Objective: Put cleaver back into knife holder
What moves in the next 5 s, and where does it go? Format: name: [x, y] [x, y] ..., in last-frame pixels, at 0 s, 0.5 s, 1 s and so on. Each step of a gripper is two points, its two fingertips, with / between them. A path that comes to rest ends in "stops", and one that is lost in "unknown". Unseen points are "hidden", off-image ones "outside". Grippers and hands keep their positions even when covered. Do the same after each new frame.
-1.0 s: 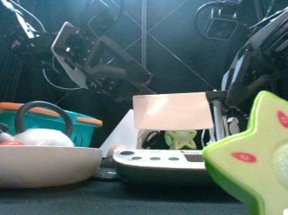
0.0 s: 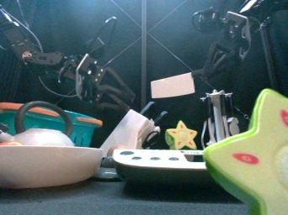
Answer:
cleaver with black handle: [178, 84] [177, 87] [176, 90] [175, 91] [173, 88] [171, 86] [167, 87] [163, 92] [159, 96] [157, 98] [156, 99]
left gripper: [134, 99]/[130, 110] [134, 123]/[125, 133] [137, 136]/[127, 144] [136, 132]/[126, 139] [127, 115]/[123, 119] [122, 104]/[120, 106] [120, 104]/[118, 107] [120, 110]/[118, 112] [119, 115]/[117, 118] stops
right gripper: [202, 78]/[199, 73] [201, 82]/[198, 77] [201, 86]/[197, 81] [199, 86]/[196, 80] [197, 80]/[193, 74] [194, 74]/[191, 69] [189, 74]/[185, 70] [183, 77]/[179, 73] [177, 81]/[173, 77] [174, 82]/[169, 78] [173, 82]/[167, 78]

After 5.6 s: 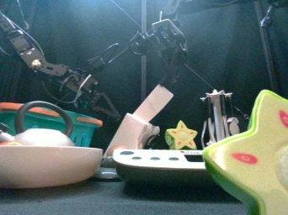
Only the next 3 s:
cleaver with black handle: [155, 100] [153, 101] [149, 103] [145, 107] [140, 112] [137, 117] [133, 124]
left gripper: [120, 117]/[118, 120] [118, 115]/[115, 118] [115, 112]/[112, 115] [111, 108]/[109, 111] [110, 106]/[108, 109] stops
right gripper: [171, 82]/[166, 79] [167, 82]/[162, 79] [162, 84]/[157, 82] [156, 88]/[150, 86] [151, 93]/[145, 90] stops

